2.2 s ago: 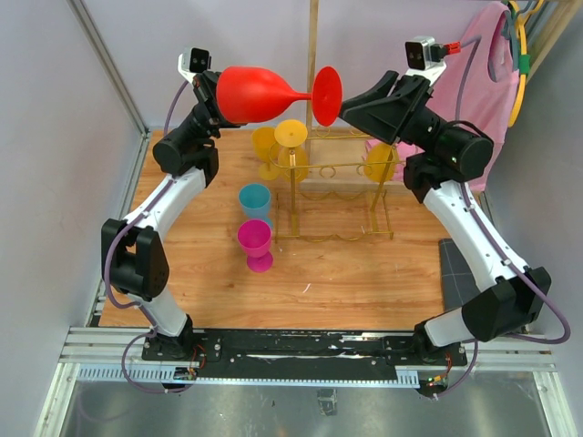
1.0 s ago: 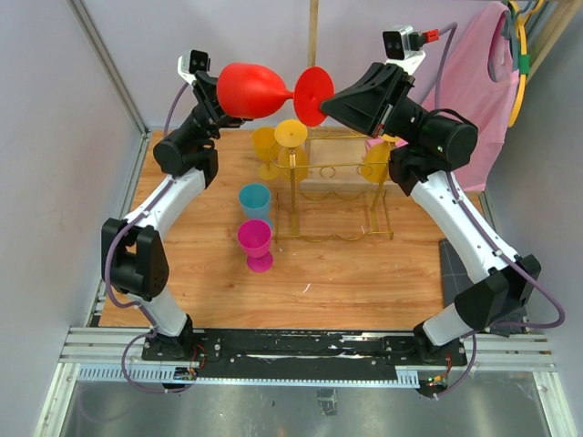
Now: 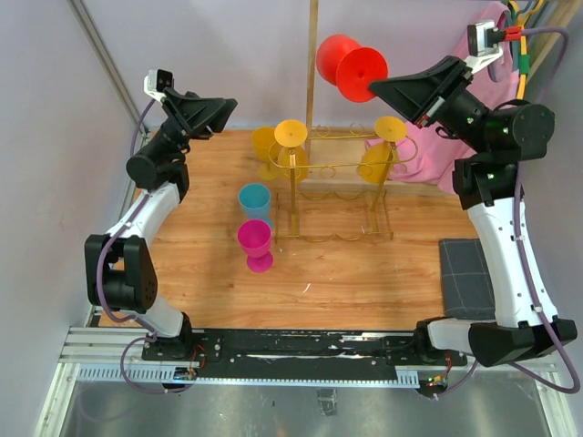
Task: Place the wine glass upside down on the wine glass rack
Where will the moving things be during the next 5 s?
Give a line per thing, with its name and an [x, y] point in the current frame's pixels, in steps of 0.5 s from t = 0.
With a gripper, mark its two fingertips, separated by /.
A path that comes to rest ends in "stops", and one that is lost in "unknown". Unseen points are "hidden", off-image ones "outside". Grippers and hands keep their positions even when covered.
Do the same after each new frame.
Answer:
red wine glass: [352, 67] [361, 83] [360, 92] [359, 105] [358, 116] [357, 125] [357, 133] [356, 140] [354, 144] [351, 148] [351, 149]
robot's left gripper: [234, 100]/[224, 98] [235, 104]/[225, 102] [234, 105]/[224, 103] [234, 107]/[223, 105] [234, 107]/[223, 105] [233, 107]/[222, 105] [233, 107]/[222, 105] [233, 107]/[222, 105] [233, 107]/[222, 105] [237, 116]/[228, 113] [226, 100]/[232, 95]
robot's right gripper: [371, 82]/[371, 82] [372, 89]/[372, 89] [369, 92]/[369, 93] [366, 104]/[367, 104] [365, 112]/[365, 112] [364, 118]/[364, 119] [363, 124]/[363, 125] [364, 131]/[364, 132] [364, 139]/[366, 142] [370, 142]/[372, 145] [376, 146]/[378, 149]

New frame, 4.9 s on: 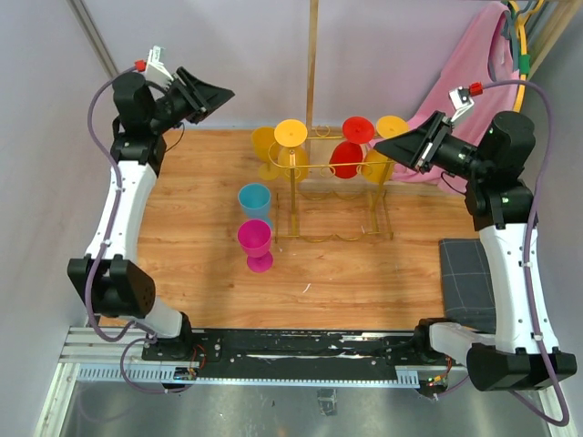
yellow wine glass: [266, 151] [266, 151] [267, 151] [267, 152] [269, 148] [273, 127] [278, 105] [280, 94] [274, 101] [268, 107] [266, 106]
robot's left gripper: [227, 97]/[232, 92] [244, 137]/[254, 134] [242, 139]/[253, 137] [249, 143]/[257, 142] [250, 145]/[250, 145] [221, 115]/[221, 115] [211, 72]/[211, 72] [251, 90]/[251, 90] [255, 107]/[255, 107] [259, 107]/[259, 107] [256, 101]/[256, 101]
robot's right gripper: [376, 145]/[378, 148] [375, 150]/[378, 153] [375, 150]/[377, 153] [376, 152]/[378, 155] [376, 154]/[378, 157] [376, 154]/[378, 157] [374, 151]/[377, 155] [373, 145]/[375, 147] [364, 129]/[362, 130] [331, 116]/[322, 118] [318, 117]/[311, 117]

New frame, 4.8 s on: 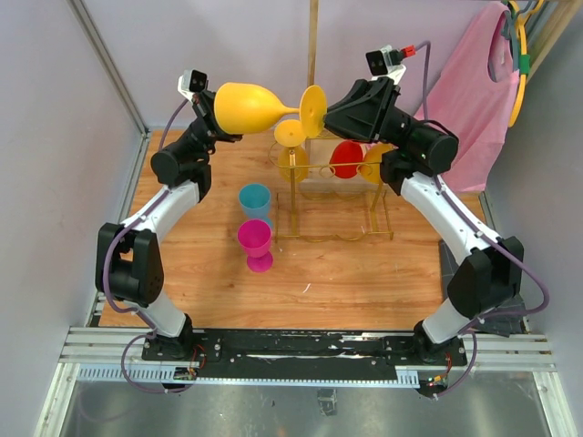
yellow wine glass: [264, 109] [270, 102] [275, 94] [287, 84] [320, 69] [325, 87] [326, 102] [325, 113] [324, 121] [324, 125] [323, 129]
robot's left gripper: [257, 104]/[257, 104] [256, 100]/[256, 100] [254, 101]/[239, 96] [226, 111]/[214, 106] [225, 113]/[214, 109] [222, 121]/[211, 119] stops
robot's right gripper: [324, 115]/[314, 116] [312, 117]/[311, 117] [313, 113]/[312, 113] [318, 93]/[318, 93] [337, 80]/[337, 80] [336, 91]/[337, 91] [334, 102]/[334, 103] [331, 113]/[331, 113] [330, 118]/[331, 118] [330, 121]/[330, 122] [329, 125]/[330, 126]

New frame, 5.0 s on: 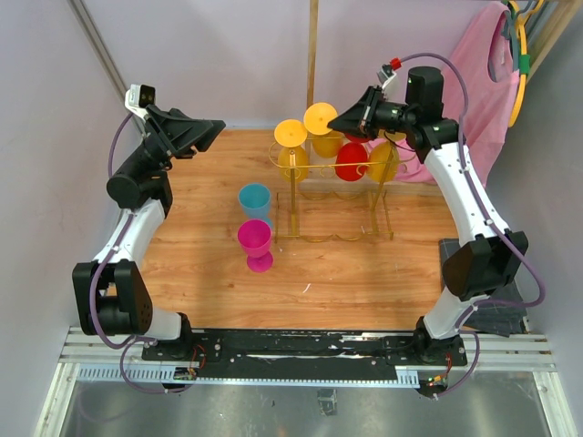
yellow wine glass: [323, 129] [323, 138] [318, 153] stops
blue wine glass: [256, 204] [256, 204] [256, 204] [256, 204] [256, 204] [256, 204] [256, 204] [250, 202] [242, 196] [248, 167] [256, 140]
robot's left gripper: [223, 122]/[211, 120] [223, 122]/[211, 120] [223, 122]/[211, 120] [223, 123]/[212, 121] [217, 125]/[222, 120] [225, 190]/[238, 187] [233, 197]/[246, 195] [239, 197]/[240, 197] [224, 187]/[224, 187] [182, 135]/[182, 135] [212, 107]/[212, 107]
robot's right gripper: [329, 125]/[330, 126] [327, 133]/[328, 134] [329, 137]/[332, 141] [335, 139]/[338, 143] [349, 153]/[354, 155] [350, 162]/[355, 164] [350, 161]/[355, 163] [350, 161]/[355, 163] stops

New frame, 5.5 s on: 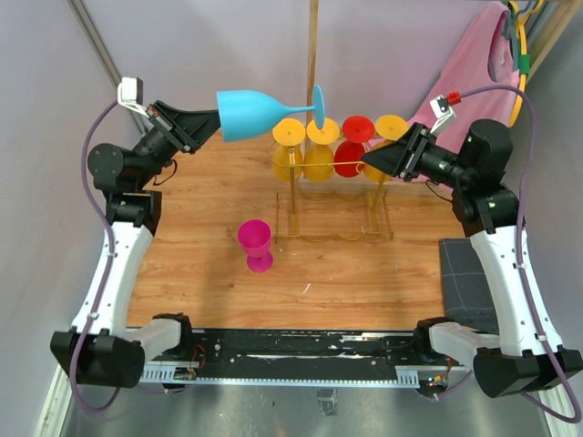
blue wine glass: [263, 114] [239, 128] [233, 115] [229, 112] [229, 113] [229, 113] [245, 89] [307, 48] [356, 106] [405, 164] [421, 195]
robot's left gripper: [227, 110]/[227, 110] [220, 118]/[220, 118] [215, 109]/[215, 109] [212, 106]/[212, 106] [211, 106]/[211, 106] [217, 105]/[206, 105] [224, 107]/[199, 107] [226, 109]/[205, 107] [228, 113]/[209, 110] [230, 118]/[212, 115] [229, 125]/[211, 123]
robot's right gripper: [362, 156]/[368, 157] [356, 117]/[353, 118] [326, 110]/[315, 108] [309, 108]/[297, 107] [292, 114]/[283, 114] [284, 117]/[283, 117] [297, 107]/[295, 106] [347, 72]/[346, 72] [408, 113]/[408, 112] [421, 183]/[421, 183] [404, 218]/[404, 219]

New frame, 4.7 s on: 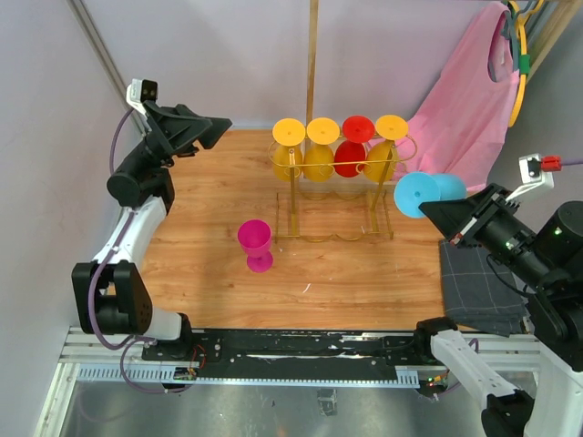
blue wine glass: [428, 192] [416, 192] [406, 186] [396, 180] [399, 180] [399, 176] [401, 173] [395, 180] [389, 187] stops
robot's left gripper: [229, 120]/[211, 118] [229, 126]/[211, 126] [228, 126]/[211, 126] [229, 126]/[212, 126] [229, 126]/[212, 126] [229, 126]/[213, 125] [230, 126]/[213, 125] [230, 126]/[213, 125] [231, 124]/[216, 122] [238, 127]/[231, 121] [222, 135]/[230, 128]
robot's right gripper: [421, 202]/[422, 202] [394, 212]/[394, 212] [398, 188]/[398, 189] [399, 173]/[399, 174] [402, 175]/[402, 175] [403, 168]/[403, 169] [405, 165]/[405, 165] [405, 161]/[406, 168] [408, 168]/[410, 178] [409, 190]/[413, 199] [424, 162]/[431, 171]

